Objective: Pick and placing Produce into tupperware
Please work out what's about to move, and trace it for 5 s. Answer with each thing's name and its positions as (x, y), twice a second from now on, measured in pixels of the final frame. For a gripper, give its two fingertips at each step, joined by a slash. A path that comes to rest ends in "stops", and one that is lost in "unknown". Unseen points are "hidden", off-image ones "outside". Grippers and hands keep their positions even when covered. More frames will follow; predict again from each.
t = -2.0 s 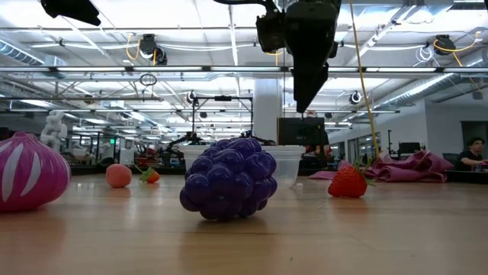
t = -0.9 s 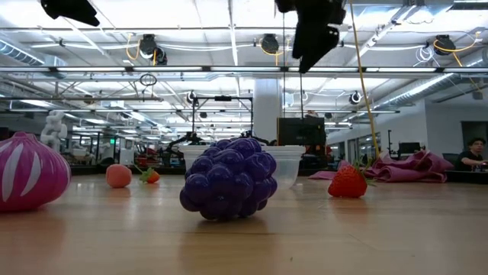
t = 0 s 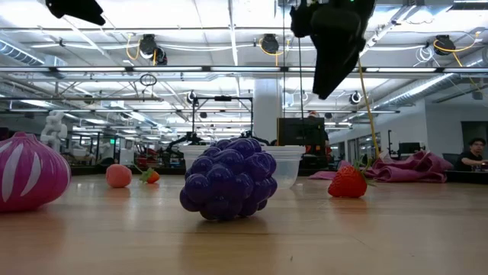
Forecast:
robot's left gripper: (106, 24)/(103, 14) (114, 24)/(113, 15) (115, 38)/(113, 28) (116, 36)/(113, 26) (115, 36)/(113, 26) (122, 56)/(121, 49) (137, 108)/(139, 106) (140, 141)/(142, 139) (146, 148)/(150, 146) (146, 157)/(149, 155) (150, 167)/(153, 166)
robot's right gripper: (316, 92)/(322, 96) (305, 57)/(314, 67) (322, 24)/(325, 47) (317, 13)/(320, 38) (319, 4)/(317, 31) outside/(316, 21) outside/(316, 19) outside/(318, 15) outside/(317, 10) stops

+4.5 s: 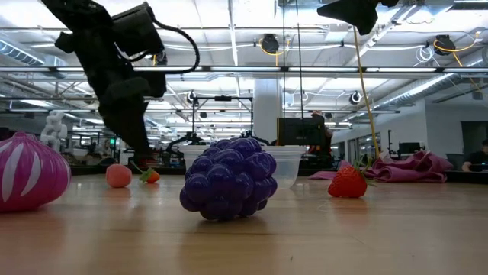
small orange-red strawberry: (150, 176) (150, 176) (150, 176) (150, 176) (150, 176) (150, 176) (150, 176) (155, 160) (195, 106) (210, 124) hidden
robot's left gripper: (146, 157)/(149, 155) (150, 167)/(153, 166) (150, 171)/(153, 170) (153, 184)/(156, 185) (153, 185)/(156, 186) (153, 184)/(157, 184) (155, 183)/(157, 184) (162, 163)/(165, 162) (210, 103)/(212, 97) (218, 131)/(220, 127) (221, 150)/(224, 146)

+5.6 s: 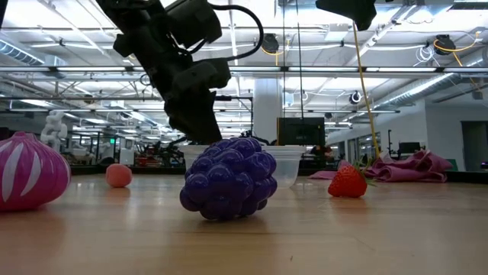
pink toy peach: (118, 176) (118, 176) (118, 176) (118, 176) (118, 176) (118, 176) (119, 176) (123, 176) (123, 176) (132, 167) (162, 95)
robot's left gripper: (220, 153)/(224, 150) (221, 141)/(226, 138) (153, 106)/(155, 98) (127, 140)/(128, 136) (125, 157)/(127, 156) (121, 179)/(123, 182) (124, 187)/(125, 190) (125, 187)/(126, 190) (125, 187)/(126, 189) (134, 177)/(135, 179) (164, 106)/(164, 105)

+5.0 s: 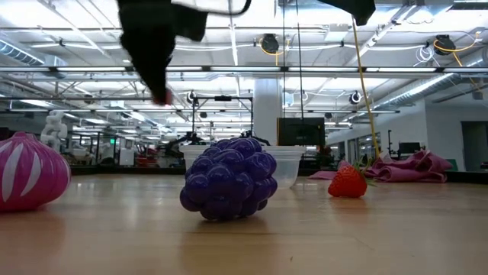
pink toy peach: (162, 95) (213, 76) (218, 124) hidden hidden hidden hidden hidden hidden hidden hidden
robot's left gripper: (164, 106)/(164, 105) (216, 87)/(219, 84) (223, 147)/(226, 147) (216, 151)/(219, 150) (214, 155)/(217, 155) (213, 164)/(217, 164) (215, 163)/(220, 164) (219, 133)/(225, 130) (131, 81)/(132, 67) (54, 134)/(48, 133) (44, 170)/(34, 176)

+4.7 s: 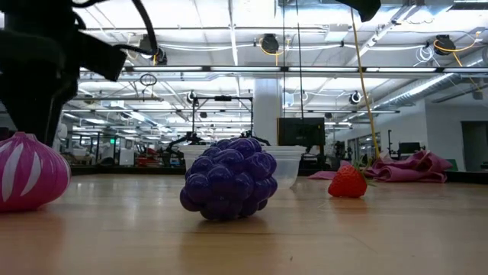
red toy strawberry: hidden hidden hidden hidden hidden hidden (142, 53) (197, 81) (226, 122) (233, 137) (235, 140)
robot's left gripper: (46, 149)/(37, 152) (45, 179)/(34, 185) (46, 179)/(35, 185) (47, 179)/(38, 185) (52, 180)/(46, 183) (65, 156)/(60, 156) (142, 53)/(142, 45) (198, 86)/(198, 81) (224, 124)/(225, 122) (234, 136)/(235, 134) (239, 142)/(241, 141)

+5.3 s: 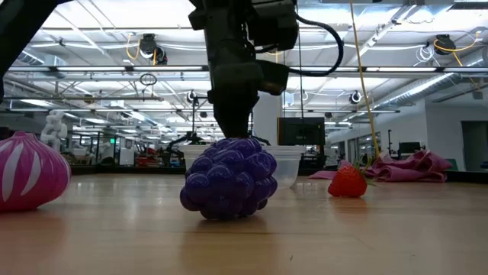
robot's left gripper: (240, 156)/(242, 155) (242, 158)/(245, 158) (236, 145)/(238, 143) (195, 32)/(200, 9) (134, 9)/outside (99, 47)/(64, 20) (93, 38)/(55, 8) (69, 87)/(17, 75) (56, 117)/outside (56, 160)/outside (56, 183)/outside

